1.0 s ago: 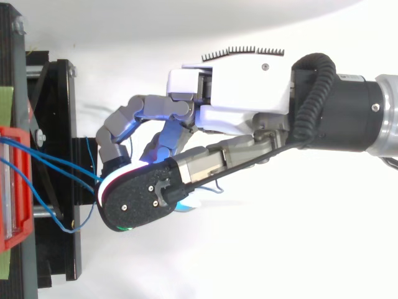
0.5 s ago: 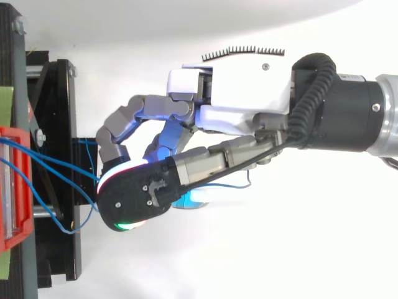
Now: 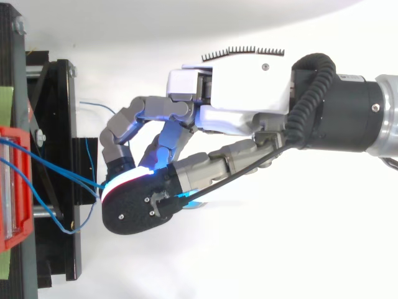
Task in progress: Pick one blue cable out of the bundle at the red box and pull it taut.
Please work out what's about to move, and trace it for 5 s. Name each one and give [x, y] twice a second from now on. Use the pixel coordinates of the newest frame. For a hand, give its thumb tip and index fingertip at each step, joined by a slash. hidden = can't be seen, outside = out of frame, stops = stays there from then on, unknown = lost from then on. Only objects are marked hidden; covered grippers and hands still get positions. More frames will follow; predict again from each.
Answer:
blue cable: [112, 187] [112, 189] [112, 191] [112, 194] [115, 174] [148, 149] [149, 149] [150, 149] [150, 149] [150, 149] [173, 156]
robot hand: [110, 202]/[113, 197] [112, 206]/[112, 199] [114, 210]/[111, 201] [116, 214]/[109, 203] [118, 191]/[113, 180] [152, 164]/[149, 153] [153, 163]/[150, 152] [154, 164]/[151, 152] [155, 164]/[152, 152] [155, 164]/[152, 153] [197, 161]/[195, 151]

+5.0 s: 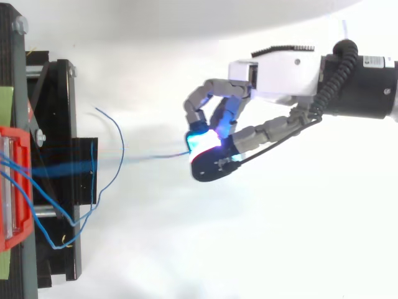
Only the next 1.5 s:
blue cable: [173, 156] [170, 173] [147, 188] [147, 188]
robot hand: [197, 161]/[195, 151] [235, 159]/[230, 150] [203, 161]/[192, 153] [202, 162]/[191, 153]

